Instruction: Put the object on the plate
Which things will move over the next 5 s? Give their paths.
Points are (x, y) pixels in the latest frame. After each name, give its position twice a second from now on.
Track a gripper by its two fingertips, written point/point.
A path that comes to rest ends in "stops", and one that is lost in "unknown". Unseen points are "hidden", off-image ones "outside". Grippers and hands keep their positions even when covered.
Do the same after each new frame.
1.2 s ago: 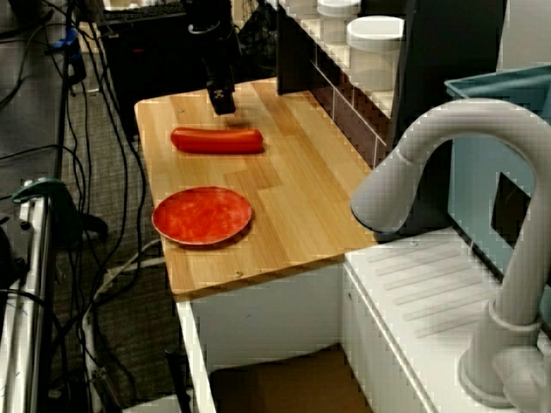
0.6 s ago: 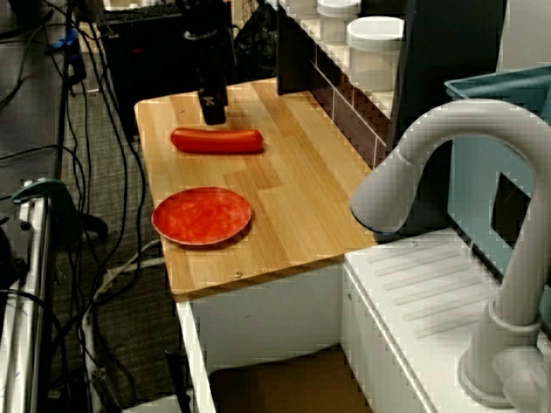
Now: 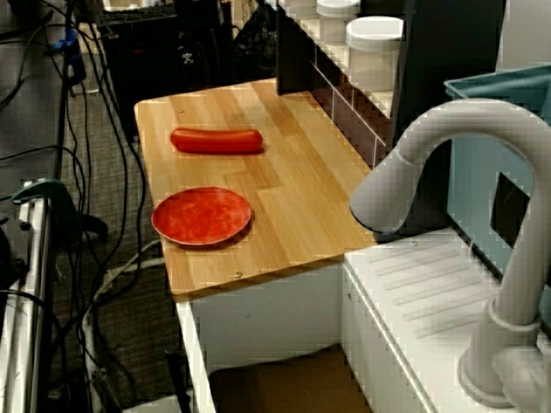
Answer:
red toy sausage: (217, 141) (217, 141) (217, 141) (219, 140) (217, 140) (204, 118) (192, 114) (186, 158) (182, 186) (185, 192) (191, 209)
black robot gripper: (195, 83)/(205, 69) (201, 112)/(211, 93) (201, 136)/(209, 115) (207, 151)/(213, 129) (209, 158)/(214, 135) (194, 136)/(201, 113) (179, 133)/(191, 108) (170, 176)/(188, 149) (166, 205)/(185, 178) (169, 211)/(188, 183) (178, 227)/(196, 197)

